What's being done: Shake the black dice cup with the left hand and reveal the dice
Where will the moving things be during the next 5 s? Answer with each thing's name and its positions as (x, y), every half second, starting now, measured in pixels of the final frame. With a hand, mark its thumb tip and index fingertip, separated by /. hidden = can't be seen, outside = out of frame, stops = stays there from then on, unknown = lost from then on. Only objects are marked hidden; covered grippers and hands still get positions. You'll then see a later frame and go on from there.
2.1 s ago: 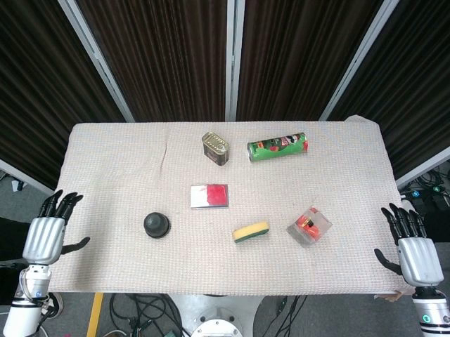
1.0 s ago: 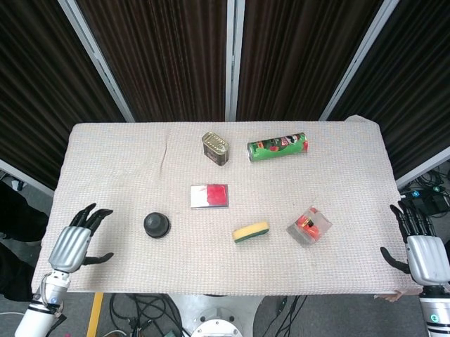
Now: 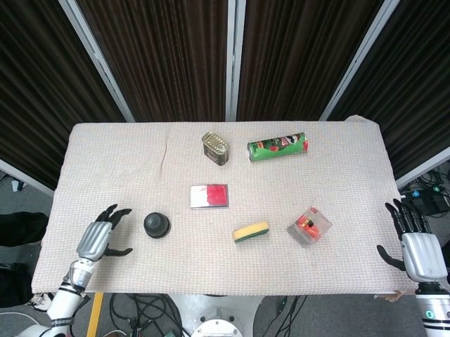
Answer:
black dice cup cover: (155, 224) (155, 224) (155, 224) (155, 224) (155, 224) (155, 224) (155, 224) (154, 221) (147, 210) (142, 195) (139, 196)
black dice cup base: (157, 226) (157, 226) (157, 226) (157, 226) (157, 226) (157, 226) (157, 226) (156, 224) (150, 212) (144, 197) (141, 199)
left hand: (131, 249)/(131, 210) (146, 249)/(148, 210) (155, 245)/(157, 207) (159, 242)/(162, 205) (159, 241)/(163, 204) (160, 241)/(164, 205) (161, 240)/(165, 205) (160, 237)/(163, 205) (154, 225)/(155, 199) (149, 211)/(149, 183) (144, 214)/(147, 186)

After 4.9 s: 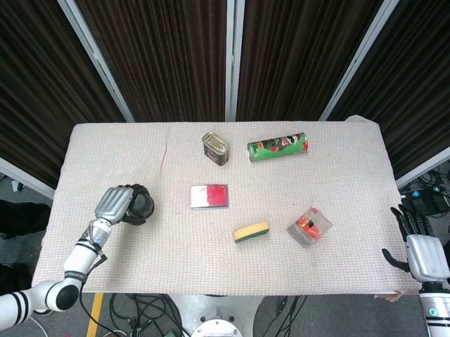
black dice cup cover: (140, 204) (136, 168) (141, 191) (137, 193) (191, 220) (127, 175) (178, 213) (144, 183) (190, 221) (180, 195) (181, 191)
black dice cup base: (142, 206) (139, 170) (142, 193) (139, 196) (192, 221) (129, 177) (180, 215) (146, 186) (192, 223) (181, 197) (182, 193)
left hand: (144, 221)/(148, 194) (144, 185)/(143, 152) (144, 208)/(147, 179) (141, 210)/(144, 181) (190, 237)/(199, 203) (131, 192)/(132, 162) (179, 230)/(186, 197) (147, 200)/(151, 171) (192, 239)/(200, 206) (182, 212)/(187, 180) (183, 208)/(188, 177)

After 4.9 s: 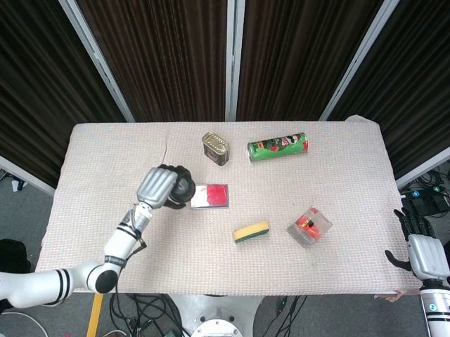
black dice cup cover: (182, 187) (177, 204) (188, 204) (153, 209) (156, 211) (159, 213) (155, 211) (156, 210) (156, 210) (157, 210) (149, 199)
black dice cup base: (183, 190) (179, 206) (189, 206) (154, 212) (157, 213) stops
left hand: (184, 205)/(188, 174) (179, 221)/(185, 188) (188, 220)/(197, 190) (153, 226)/(162, 195) (157, 228)/(164, 197) (161, 230)/(167, 201) (157, 227)/(162, 199) (156, 226)/(167, 194) (154, 226)/(164, 193) (153, 224)/(161, 196) (146, 214)/(150, 187)
right hand: (387, 251)/(394, 211) (387, 251)/(395, 211) (393, 250)/(404, 209) (389, 250)/(398, 209) (385, 251)/(393, 211) (382, 249)/(390, 209) stops

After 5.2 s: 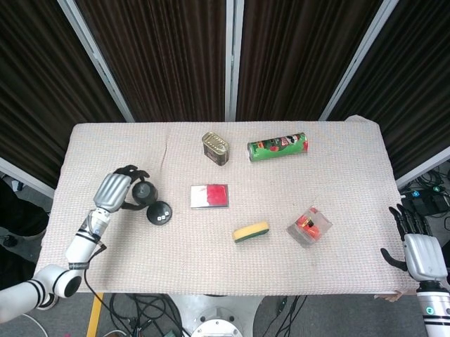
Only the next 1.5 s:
black dice cup cover: (144, 192) (129, 185) (134, 187) (134, 187)
left hand: (142, 207)/(143, 180) (134, 199)/(133, 168) (129, 201)/(127, 161) (94, 235)/(84, 194)
right hand: (382, 249)/(390, 208) (382, 250)/(390, 209) (381, 251)/(389, 209) (371, 254)/(376, 213)

